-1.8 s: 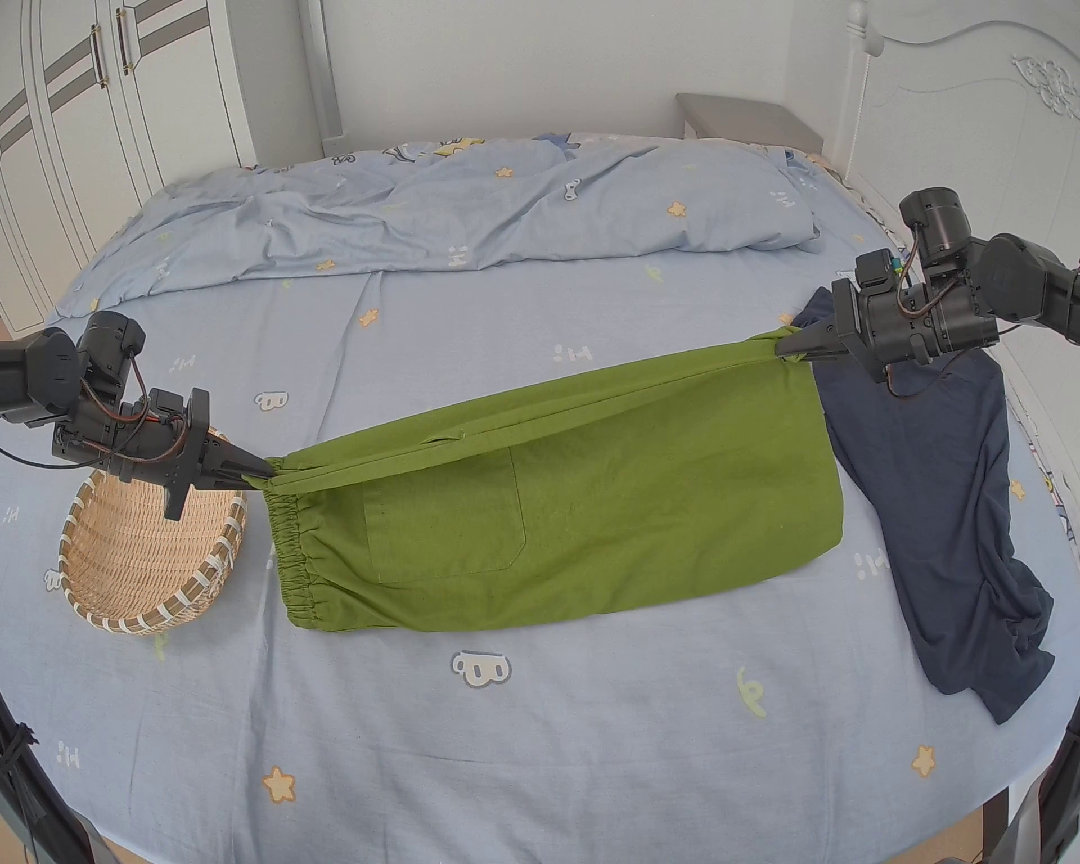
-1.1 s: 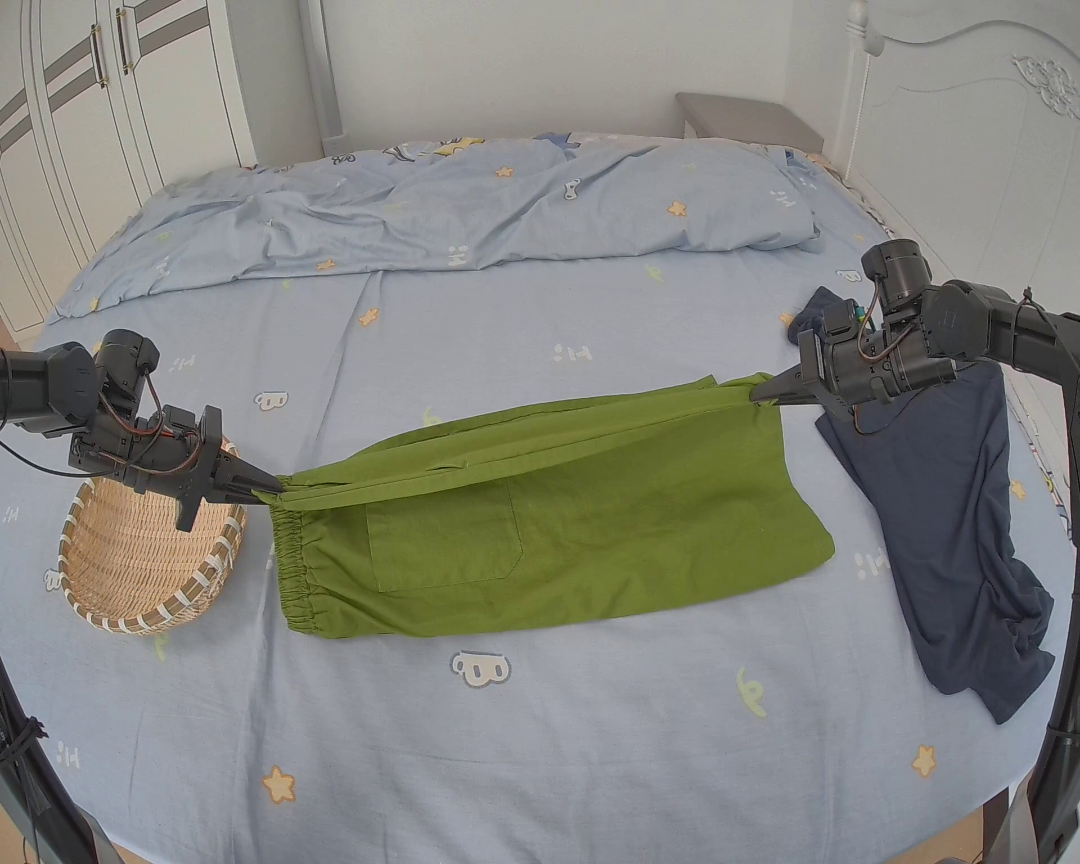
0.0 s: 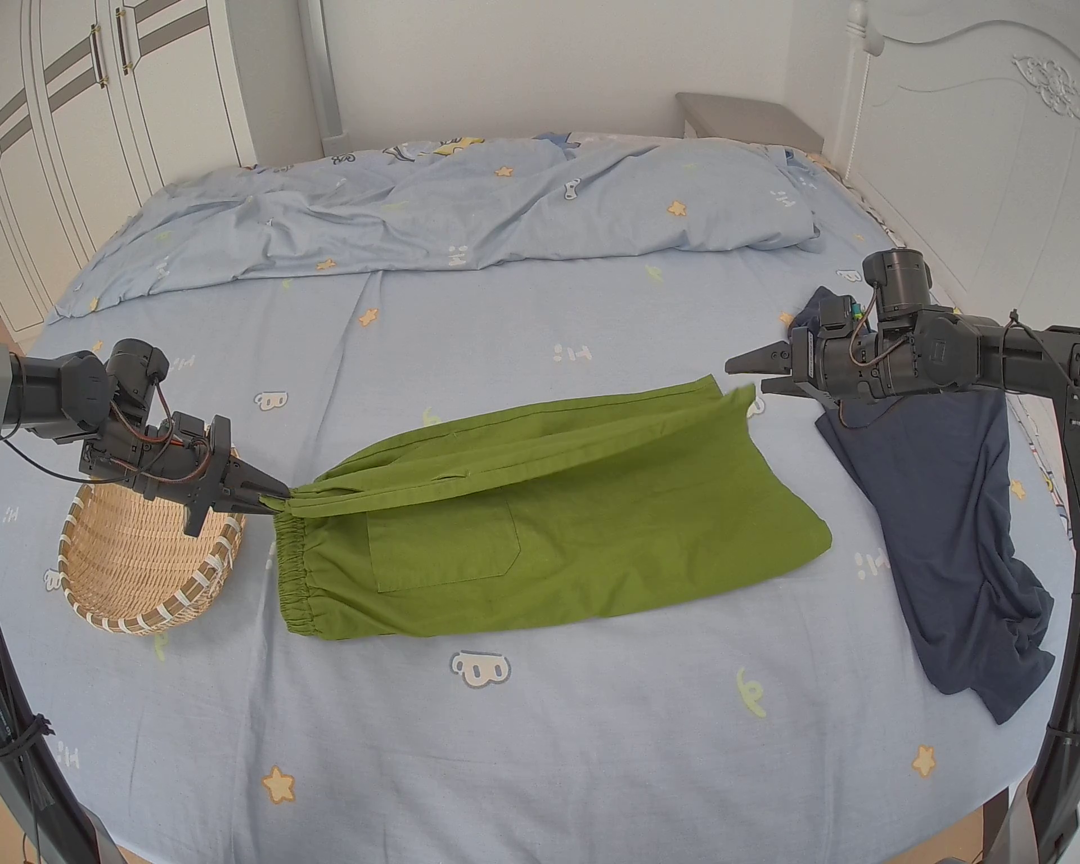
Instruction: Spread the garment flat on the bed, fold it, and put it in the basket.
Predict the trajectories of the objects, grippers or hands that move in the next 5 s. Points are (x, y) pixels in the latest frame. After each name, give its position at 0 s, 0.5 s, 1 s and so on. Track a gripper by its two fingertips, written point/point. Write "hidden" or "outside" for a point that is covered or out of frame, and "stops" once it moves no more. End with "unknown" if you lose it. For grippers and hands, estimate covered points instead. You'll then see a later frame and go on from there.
robot's left gripper: (276, 501)/(282, 489) (272, 521)/(308, 454) (321, 468)/(356, 404) (350, 451)/(386, 387) (331, 505)/(372, 442) (276, 577)/(308, 533) (285, 573)/(316, 534) (298, 584)/(331, 548) (293, 583)/(332, 553) (312, 581)/(351, 550) (324, 560)/(351, 521)
robot's right gripper: (725, 370)/(760, 388) (723, 392)/(765, 414) (739, 447)/(775, 467) (751, 459)/(784, 479) (755, 452)/(787, 472) (754, 452)/(785, 472) (749, 459)/(780, 478) (746, 462)/(777, 481) (744, 464)/(775, 483) (743, 466)/(775, 484) (752, 433)/(783, 458)

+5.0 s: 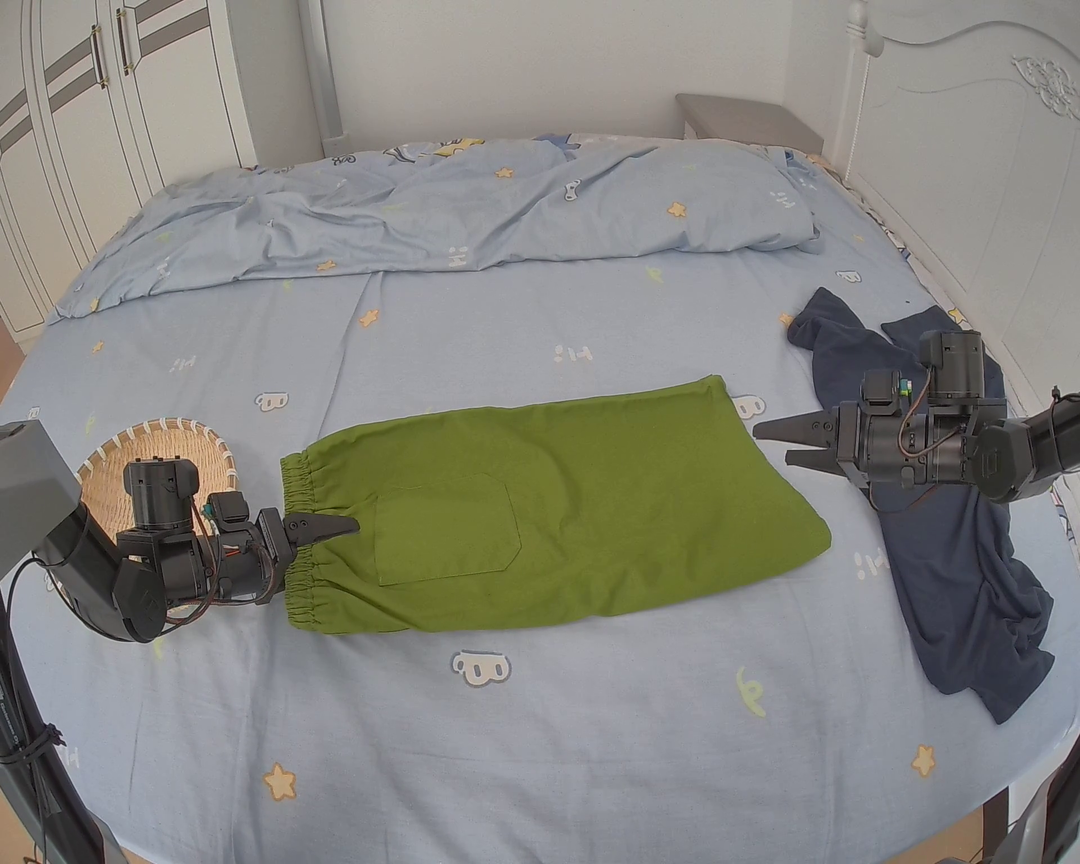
green shorts: (545, 510) (545, 510) (542, 510) (540, 511) (539, 512) (538, 513) (538, 513) (538, 513) (539, 525) (544, 585) (548, 645)
robot's left gripper: (324, 560)/(351, 521) (339, 550)/(343, 543) (331, 544)/(335, 537) (327, 537)/(331, 530) (324, 533)/(328, 526) (320, 531)/(323, 524) (319, 532)/(323, 525) (319, 532)/(323, 526) (319, 532)/(323, 525) (316, 559)/(320, 550) (295, 608)/(300, 601)
robot's right gripper: (752, 433)/(783, 458) (764, 444)/(797, 469) (738, 481)/(773, 499) (714, 507)/(750, 524) (715, 511)/(749, 529) (721, 513)/(752, 532) (717, 517)/(749, 535) (725, 508)/(750, 523) (736, 506)/(739, 507) (769, 506)/(772, 508) (802, 619)/(805, 620)

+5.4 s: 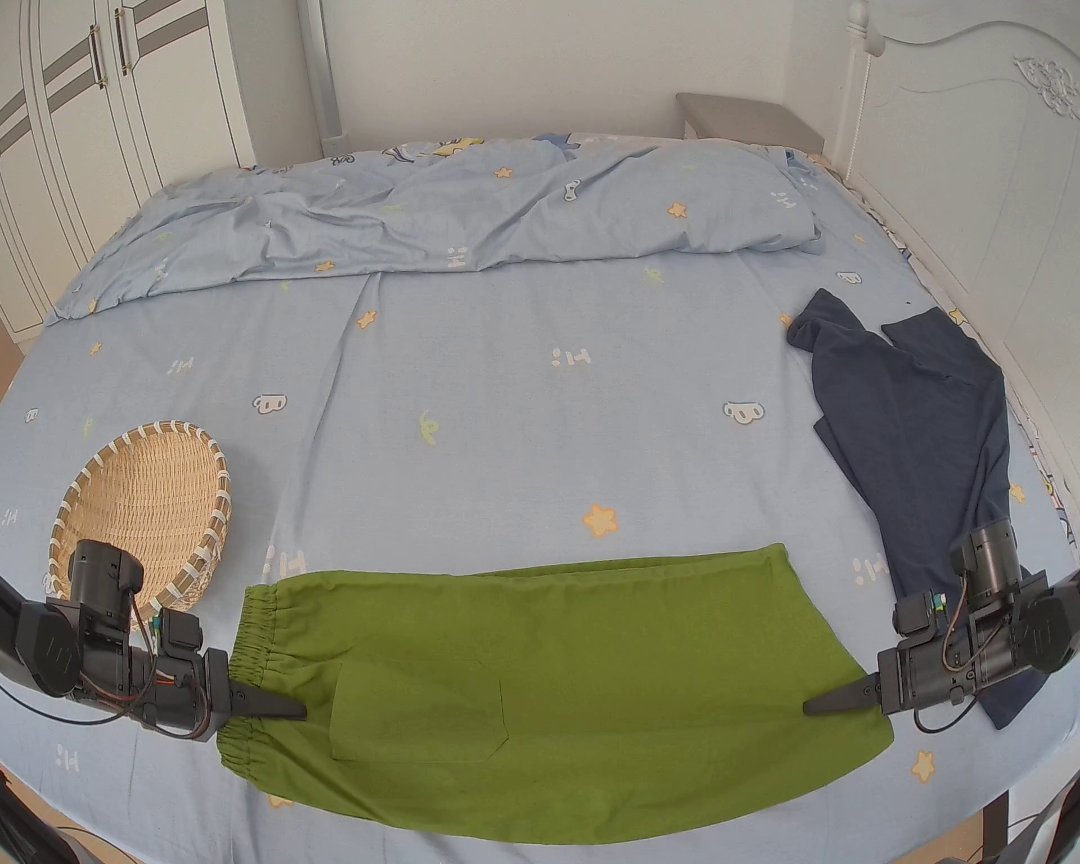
green shorts: (552, 694) (537, 715) (501, 715) (462, 703) (454, 685) (507, 690) (559, 703) (582, 712) (589, 722) stops
robot's left gripper: (292, 707)/(297, 703) (282, 729)/(288, 726) (238, 706)/(245, 702) (181, 640)/(190, 637) (239, 631)/(251, 629) (395, 659)/(414, 662) (530, 711)/(552, 718) (595, 734)/(617, 741) (614, 683)/(747, 708) (589, 582)/(707, 575) (425, 486)/(508, 430)
robot's right gripper: (803, 706)/(806, 706) (796, 713)/(826, 711) (832, 609)/(858, 624) (856, 501)/(875, 530) (865, 489)/(883, 518) (869, 484)/(886, 513) (865, 487)/(883, 516) (861, 491)/(880, 520) (860, 492)/(879, 521) (845, 514)/(865, 537) (748, 625)/(806, 586)

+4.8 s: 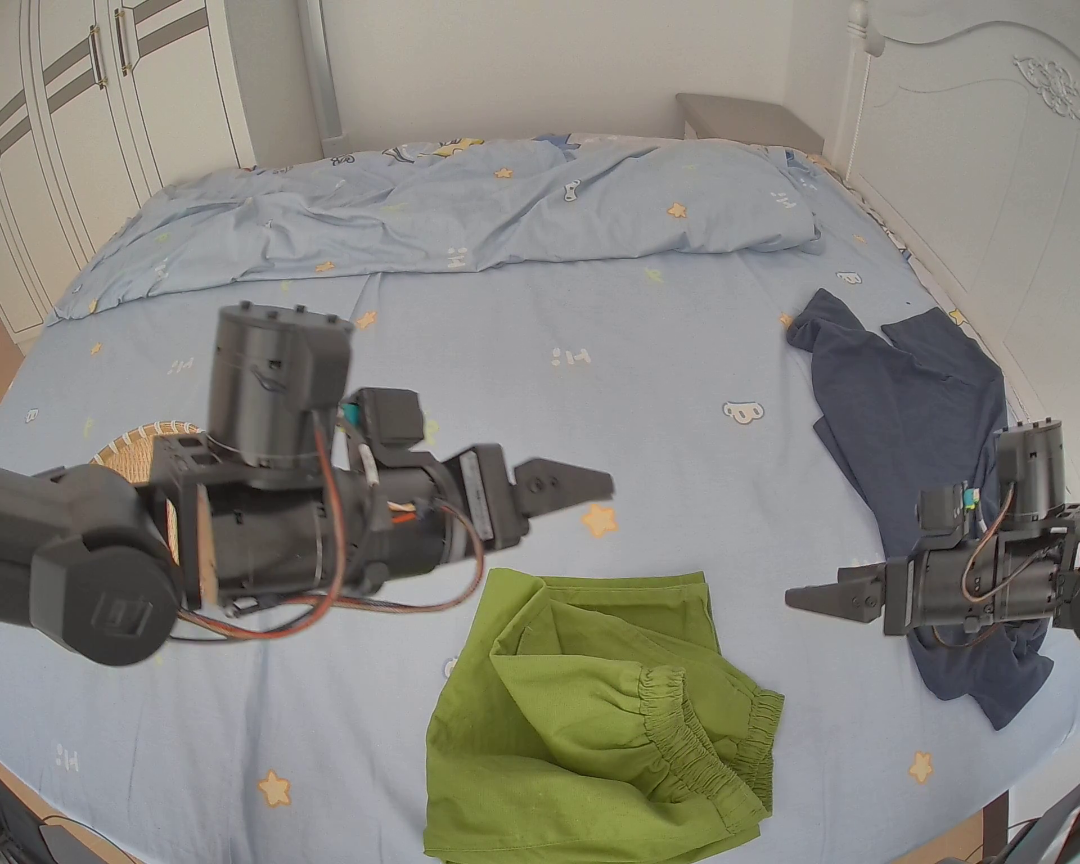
robot's left gripper: (499, 514)/(601, 476) (353, 471)/(416, 403) (351, 476)/(414, 410) (351, 479)/(414, 412) (351, 479)/(414, 413) (359, 490)/(421, 425) stops
robot's right gripper: (783, 599)/(833, 578) (658, 688)/(712, 623) (617, 721)/(668, 653) (640, 693)/(645, 686) (737, 657)/(743, 653) (781, 712)/(787, 710) (751, 737)/(799, 724) (739, 733)/(784, 728) (723, 729)/(768, 728) (723, 717)/(754, 719) (746, 714)/(754, 714)

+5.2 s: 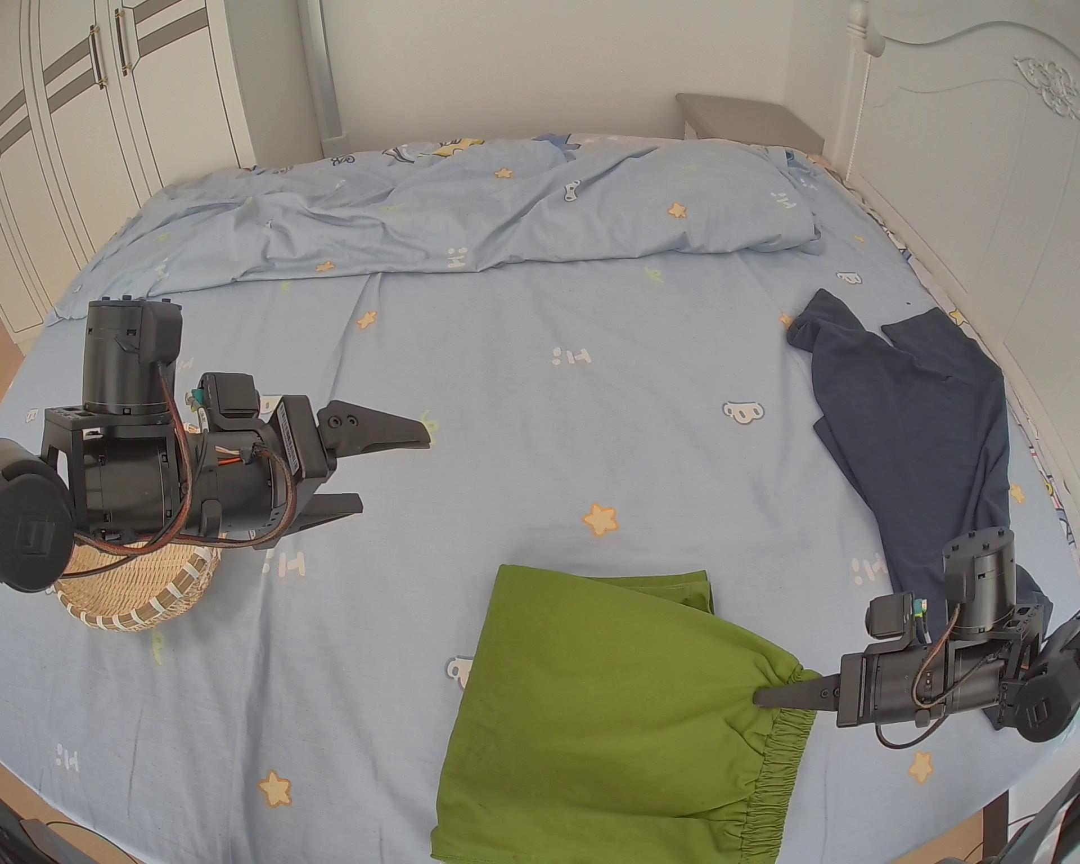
green shorts: (614, 724) (609, 714) (600, 715) (596, 715) (597, 715) (597, 715) (598, 715) (590, 708) (502, 669) (416, 615) (399, 605)
wicker basket: (138, 527) (138, 527) (138, 527) (138, 527) (138, 527) (138, 527) (138, 527) (138, 527) (138, 527) (149, 528) (198, 535)
robot's left gripper: (356, 494)/(418, 428) (353, 490)/(414, 423) (351, 487)/(412, 421) (364, 523)/(424, 460) (412, 655)/(465, 644) (435, 710)/(489, 706) (501, 730)/(560, 724) (528, 716)/(533, 714) (447, 657)/(453, 654) (368, 571)/(373, 568) (364, 565)/(370, 562)
robot's right gripper: (750, 699)/(757, 698) (723, 648)/(732, 646) (694, 640)/(703, 638) (665, 653)/(712, 646) (688, 639)/(741, 640) (766, 580)/(808, 600) (792, 566)/(830, 587) (794, 549)/(832, 572) (797, 528)/(836, 559) (795, 539)/(835, 569) (795, 538)/(835, 568)

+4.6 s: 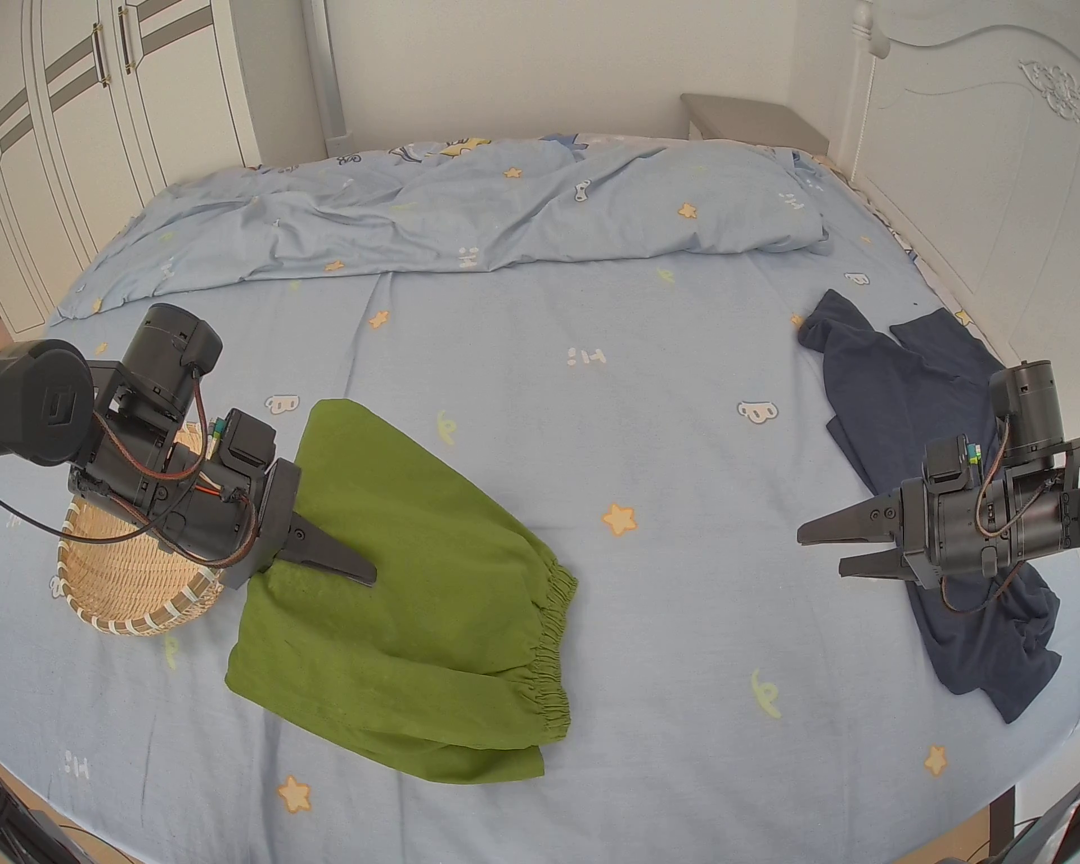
green shorts: (400, 604) (399, 605) (395, 604) (358, 531) (287, 504) (277, 539) (276, 551) stops
wicker basket: (152, 528) (210, 537) (255, 546) stops
robot's left gripper: (364, 568)/(369, 565) (364, 565)/(369, 562) (365, 573)/(370, 571) (318, 485)/(322, 485) (214, 413)/(218, 411) (209, 515)/(213, 512) (217, 550)/(222, 546) (175, 574)/(229, 533) (87, 542)/(147, 501) (13, 653)/(57, 650) (86, 806)/(147, 863)
robot's right gripper: (795, 539)/(835, 569) (795, 538)/(835, 568) (795, 539)/(835, 569) (797, 534)/(837, 564) (798, 534)/(838, 564) (791, 545)/(830, 572) (786, 553)/(826, 578) (785, 553)/(826, 578) (835, 569)/(865, 565) (985, 745)/(982, 670) (995, 833)/(1016, 758)

